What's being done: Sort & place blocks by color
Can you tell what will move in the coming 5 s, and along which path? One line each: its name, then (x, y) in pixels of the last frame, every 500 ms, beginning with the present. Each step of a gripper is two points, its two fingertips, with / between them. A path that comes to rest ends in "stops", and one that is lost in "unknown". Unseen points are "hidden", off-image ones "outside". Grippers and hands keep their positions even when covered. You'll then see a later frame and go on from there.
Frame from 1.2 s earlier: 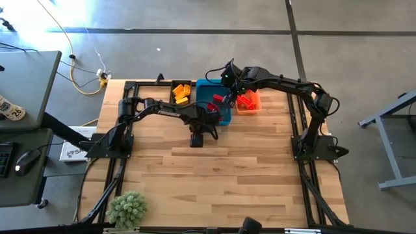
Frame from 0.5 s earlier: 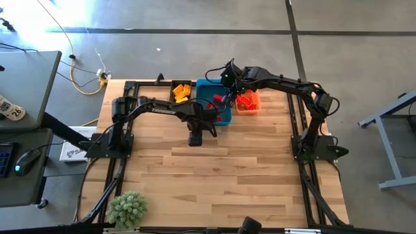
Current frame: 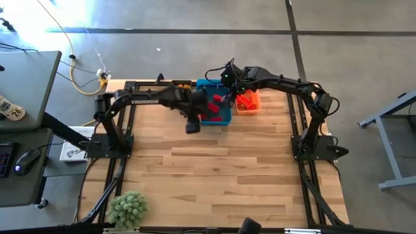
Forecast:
robot's left gripper: (197, 116)/(198, 121) (184, 94)/(187, 97) (178, 88)/(181, 91) (177, 88)/(183, 92) (184, 89)/(189, 96) (182, 110)/(185, 118) (172, 127)/(172, 135) (165, 133)/(164, 141) (165, 132)/(165, 139) stops
robot's right gripper: (227, 95)/(232, 89) (226, 96)/(230, 90) (224, 95)/(228, 88) (223, 96)/(227, 90) (219, 104)/(223, 98) (208, 109)/(212, 103) (203, 118)/(207, 112) (201, 121)/(205, 114) (235, 103)/(239, 95) (257, 103)/(262, 96) (264, 116)/(268, 109)

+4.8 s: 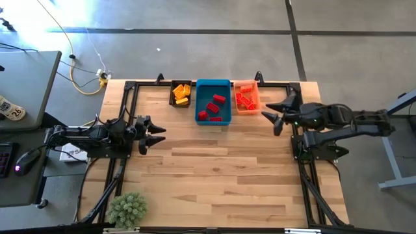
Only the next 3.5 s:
robot's right gripper: (261, 112)/(265, 105) (266, 120)/(268, 113) (262, 130)/(262, 124) (261, 138)/(260, 131) stops

